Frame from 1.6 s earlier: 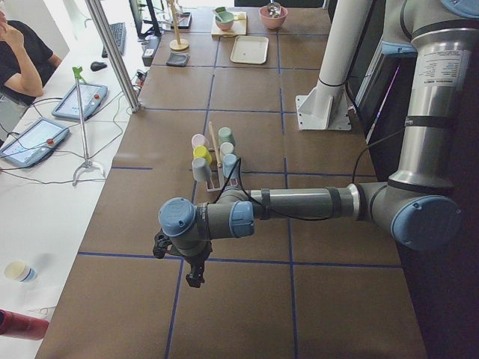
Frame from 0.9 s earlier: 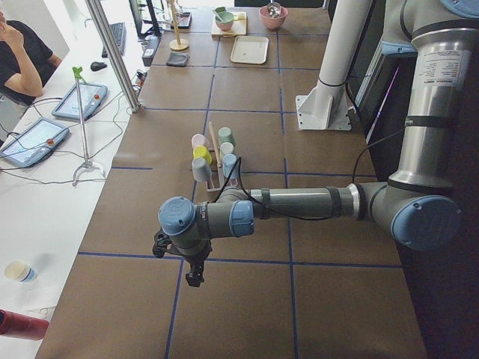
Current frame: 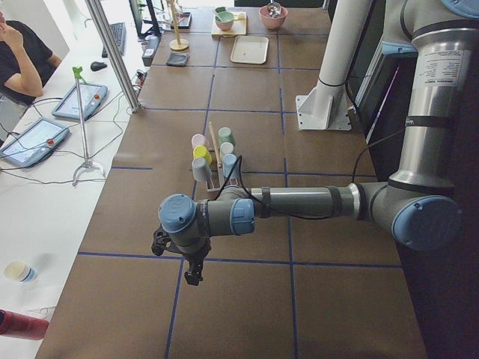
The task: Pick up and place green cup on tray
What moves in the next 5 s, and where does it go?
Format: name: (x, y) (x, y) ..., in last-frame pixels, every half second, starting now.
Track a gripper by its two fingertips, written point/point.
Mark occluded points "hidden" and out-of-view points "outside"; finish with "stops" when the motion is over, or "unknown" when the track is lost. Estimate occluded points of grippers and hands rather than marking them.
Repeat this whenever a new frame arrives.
cream tray: (249, 49) (249, 49) (249, 49) (249, 49) (249, 49) (249, 49) (248, 50) (247, 51) (242, 46) (233, 37) (230, 56)
robot's right gripper: (238, 9)/(239, 4) (242, 21)/(245, 17) (249, 33)/(252, 28) (252, 40)/(254, 35) (254, 43)/(256, 37) (255, 43)/(256, 39) (255, 43)/(256, 41) (254, 42)/(254, 41) (251, 34)/(251, 33) (242, 28)/(242, 28) (232, 43)/(232, 43)

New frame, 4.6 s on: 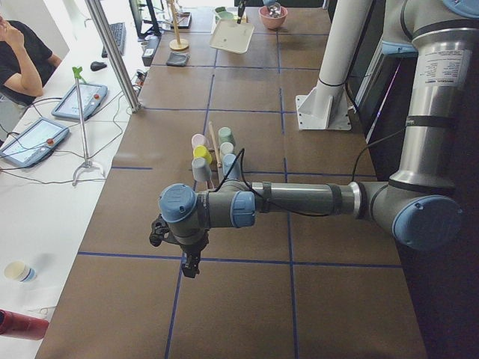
cream tray: (231, 36) (230, 60) (235, 93) (242, 104) (242, 108) (242, 111) stops
robot's left gripper: (197, 271)/(205, 244) (197, 272)/(206, 245) (198, 273)/(207, 246) (199, 274)/(208, 246) (199, 274)/(207, 246) (192, 266)/(202, 239) (179, 220)/(194, 198) (189, 175)/(208, 161) (198, 138)/(219, 135) (202, 115)/(222, 126) (215, 103)/(231, 119)
robot's right gripper: (240, 28)/(240, 28) (232, 47)/(232, 47) (241, 78)/(241, 78) (247, 89)/(247, 89) (245, 93)/(246, 91) (239, 85)/(240, 81) (227, 66)/(229, 59) (221, 46)/(221, 38) (223, 34)/(222, 27) (225, 33)/(225, 25) (226, 32)/(226, 26)

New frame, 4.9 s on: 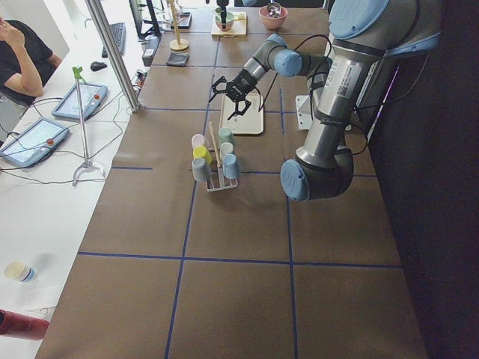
green cup: (226, 138) (226, 138) (226, 138) (226, 138) (226, 138) (226, 138) (226, 138) (225, 136) (223, 133) (222, 130) (222, 121)
robot's left gripper: (209, 105)/(227, 120) (223, 102)/(235, 118) (229, 110)/(238, 124) (228, 120)/(237, 133) (226, 127)/(235, 139) (223, 130)/(231, 143) (220, 134)/(228, 146) (219, 135)/(226, 146) (216, 134)/(222, 143) (215, 128)/(221, 138) (216, 118)/(222, 128)

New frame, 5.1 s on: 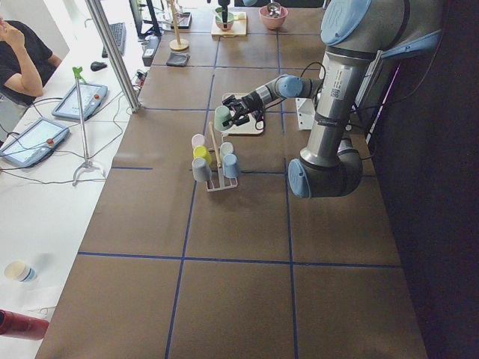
green cup: (222, 118) (222, 99) (229, 89) (233, 82) (231, 78) (231, 84) (233, 90) (236, 96) (237, 97) stops
robot's left gripper: (216, 115)/(222, 125) (214, 93)/(222, 106) (221, 89)/(232, 100) (227, 83)/(237, 86) (224, 83)/(233, 81) (225, 88)/(234, 84) (229, 95)/(238, 89) (232, 101)/(241, 94) (232, 104)/(241, 98) stops

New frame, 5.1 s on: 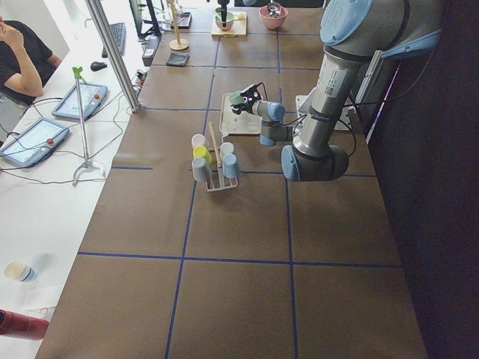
robot's left gripper: (232, 106)/(241, 99) (231, 107)/(242, 99) (230, 105)/(243, 96) (228, 85)/(241, 77) (216, 76)/(229, 69) (196, 93)/(210, 82) (175, 129)/(190, 114) (176, 173)/(191, 153) (194, 225)/(207, 202) (207, 261)/(216, 235) (209, 272)/(217, 245)
robot's right gripper: (226, 31)/(227, 24) (226, 31)/(227, 24) (226, 31)/(227, 24) (226, 31)/(226, 23) (225, 28)/(226, 21) (223, 23)/(224, 16) (227, 18)/(226, 11) (234, 11)/(233, 5) stops

